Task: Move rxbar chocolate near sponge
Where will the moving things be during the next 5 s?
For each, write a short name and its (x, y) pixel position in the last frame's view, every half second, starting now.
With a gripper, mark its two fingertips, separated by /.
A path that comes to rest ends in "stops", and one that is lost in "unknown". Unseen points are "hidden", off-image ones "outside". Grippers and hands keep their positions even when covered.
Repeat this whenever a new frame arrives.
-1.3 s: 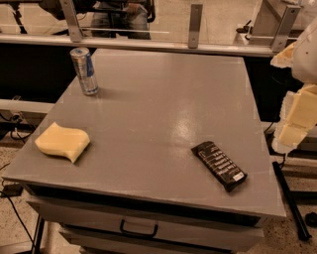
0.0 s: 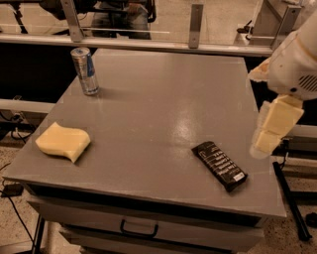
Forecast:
black chocolate RXBAR: (219, 166) (219, 166) (219, 166) (219, 166) (219, 166) (219, 166) (219, 166) (219, 166) (219, 164) (218, 159) (217, 157)
robot gripper: (258, 154)/(250, 76) (247, 158)/(253, 84) (236, 163)/(256, 92) (225, 164)/(258, 98) (218, 168)/(255, 105) (214, 176)/(251, 112) (213, 181)/(250, 118) (213, 186)/(251, 125) (215, 182)/(244, 137) (218, 170)/(232, 148) (219, 166)/(228, 150)

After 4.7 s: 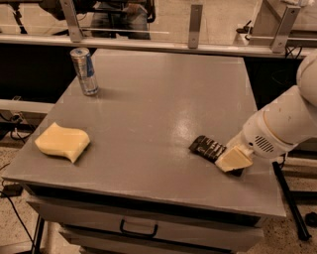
black chocolate RXBAR: (217, 156) (217, 158) (217, 149) (212, 133) (195, 128) (150, 127) (104, 126) (75, 127) (77, 133) stops
robot gripper: (220, 165)/(228, 149) (218, 167)/(227, 150) (219, 157)/(227, 141) (214, 141)/(223, 126) (199, 135)/(207, 120) (154, 134)/(162, 119) (109, 133)/(117, 118) (72, 134)/(86, 109) (50, 142)/(83, 85) (75, 140)/(102, 85) (103, 139)/(120, 83)

